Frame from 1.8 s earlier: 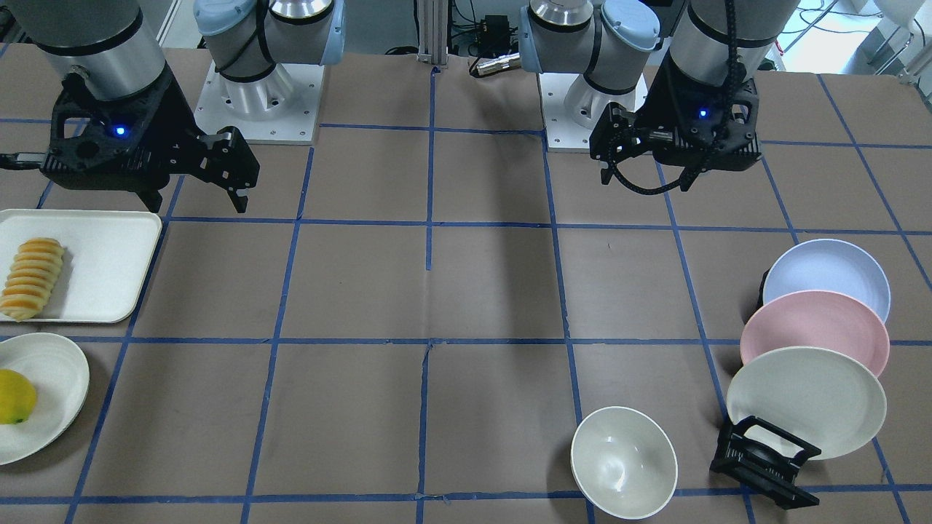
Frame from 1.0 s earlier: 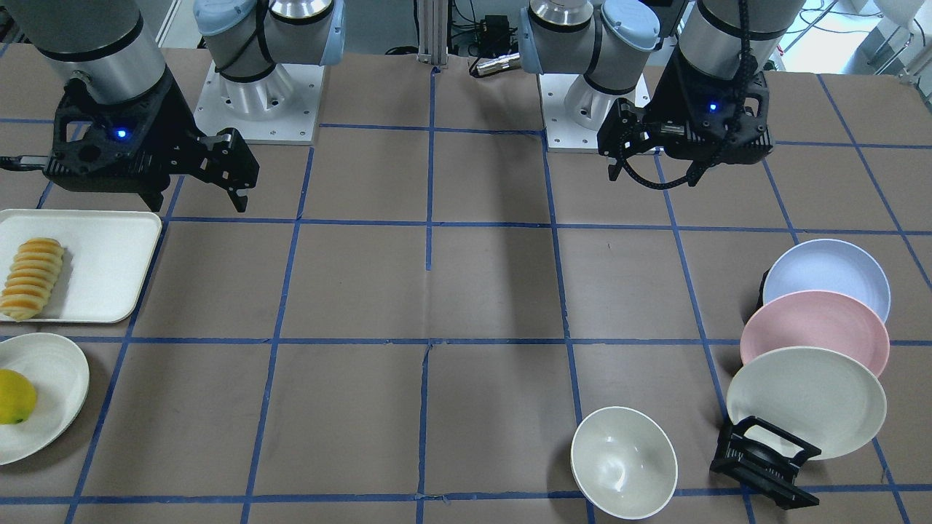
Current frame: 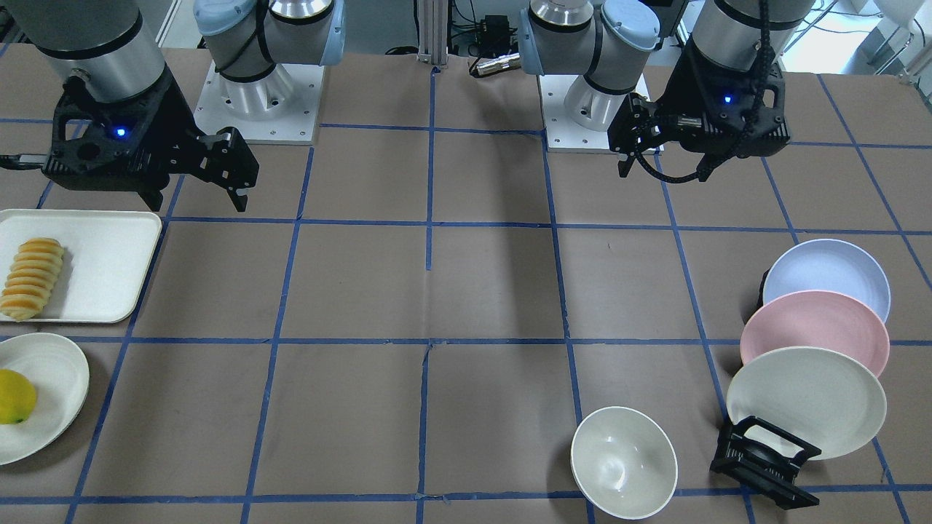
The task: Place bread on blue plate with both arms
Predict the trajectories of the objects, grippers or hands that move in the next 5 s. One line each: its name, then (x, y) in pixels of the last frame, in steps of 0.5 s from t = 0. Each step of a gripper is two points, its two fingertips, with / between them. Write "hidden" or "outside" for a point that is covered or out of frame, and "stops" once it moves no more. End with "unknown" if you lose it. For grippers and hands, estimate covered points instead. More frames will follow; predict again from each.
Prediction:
robot's left gripper: (698, 175)/(626, 172) (699, 176)/(627, 172) (700, 174)/(628, 170) (723, 179)/(653, 178) (829, 185)/(765, 192) outside/(884, 189) outside/(910, 219) outside/(902, 254) (910, 268)/(880, 275) (898, 277)/(870, 283) (886, 280)/(867, 284)

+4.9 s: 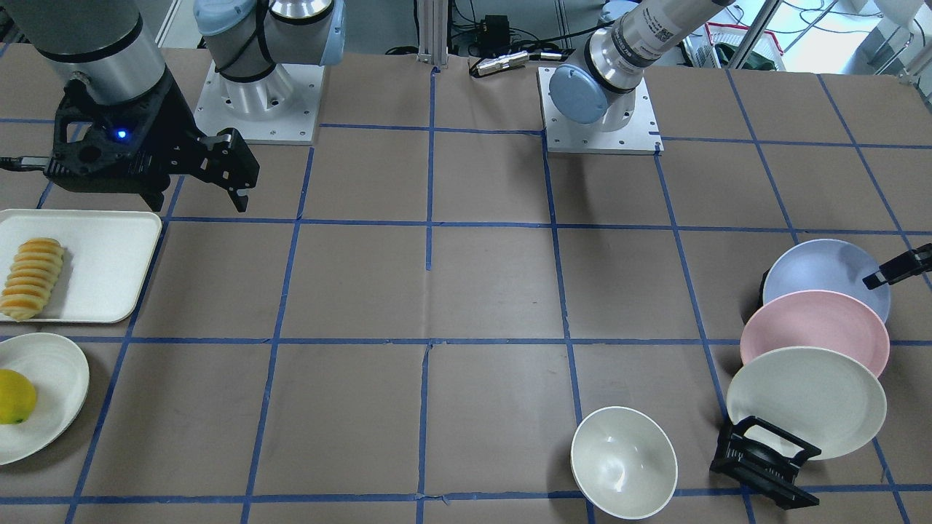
blue plate: (827, 282) (831, 277) (835, 271) (839, 260) (846, 230) (847, 181) (721, 241) (596, 302) (509, 331) (449, 338) (412, 341)
robot's left gripper: (887, 280)/(867, 284) (875, 280)/(875, 280) (881, 271)/(881, 271) (890, 258)/(890, 258) (905, 206)/(905, 206) (910, 169)/(910, 169) (837, 208)/(837, 208) (675, 285)/(675, 285) (546, 327)/(546, 327) (488, 332)/(488, 332) (469, 335)/(469, 335)
robot's right gripper: (240, 204)/(164, 203) (240, 204)/(164, 203) (240, 204)/(164, 203) (240, 204)/(164, 203) (240, 204)/(164, 203) (240, 204)/(163, 203) (210, 210)/(134, 207) (100, 222)/(32, 220) (61, 234)/(1, 231) (52, 260)/outside (51, 276)/outside

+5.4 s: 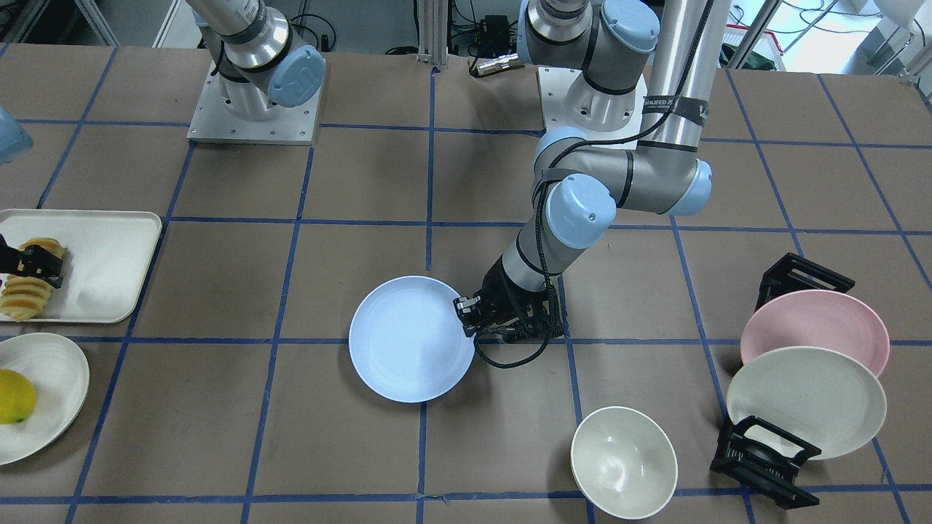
ridged yellow bread loaf: (32, 278) (27, 278) (20, 276) (11, 273) (67, 296) (195, 318) (352, 331) (392, 334) stops
robot's left gripper: (469, 333)/(469, 333) (469, 329)/(469, 329) (471, 325)/(467, 326) (504, 335)/(465, 341) (605, 336)/(548, 342) (721, 242)/(654, 247) (730, 177)/(661, 180) (697, 171)/(629, 170) stops
robot's right gripper: (56, 282)/outside (50, 286)/outside (28, 288)/(6, 288) outside (48, 306)/(40, 306) (179, 323)/(172, 323) (350, 333)/(343, 333) (395, 337)/(388, 337) (397, 337)/(386, 337) (412, 332)/(364, 330) (375, 328)/(314, 325)

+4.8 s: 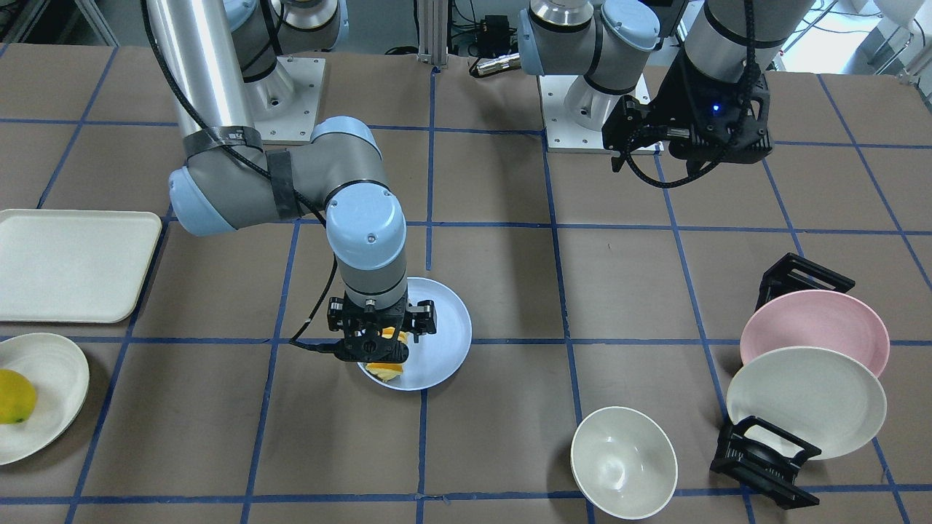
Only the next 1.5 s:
robot's right gripper: (403, 334)/(346, 331) (321, 278)/(252, 277) (272, 197)/(198, 193) (254, 192)/(178, 189)

